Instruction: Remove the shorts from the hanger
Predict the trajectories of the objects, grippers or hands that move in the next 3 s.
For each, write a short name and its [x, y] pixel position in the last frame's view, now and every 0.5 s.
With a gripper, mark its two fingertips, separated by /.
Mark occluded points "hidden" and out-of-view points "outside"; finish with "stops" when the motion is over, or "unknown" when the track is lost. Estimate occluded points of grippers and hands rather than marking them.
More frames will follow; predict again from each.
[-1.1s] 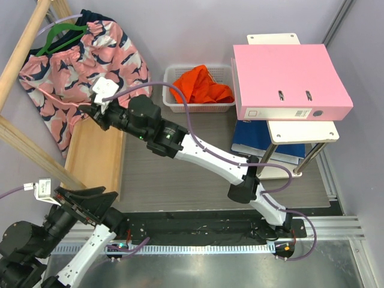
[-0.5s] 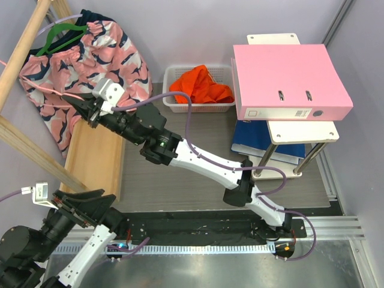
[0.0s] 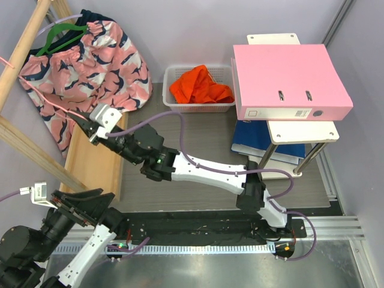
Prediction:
pink wire hanger: [45, 100] [51, 108] [48, 115] stops
robot's left gripper: [102, 189]/[113, 192] [103, 188]/[114, 191] [104, 189]/[115, 192] [127, 186]/[139, 187] [153, 179]/[165, 178] [170, 185]/[178, 181] [171, 182]/[175, 179]
robot's right gripper: [69, 113]/[70, 112] [84, 124]/[87, 120] [90, 138]/[107, 118] [147, 148]/[164, 133] [187, 167]/[201, 155] [211, 186]/[222, 183] [215, 184]/[219, 186]

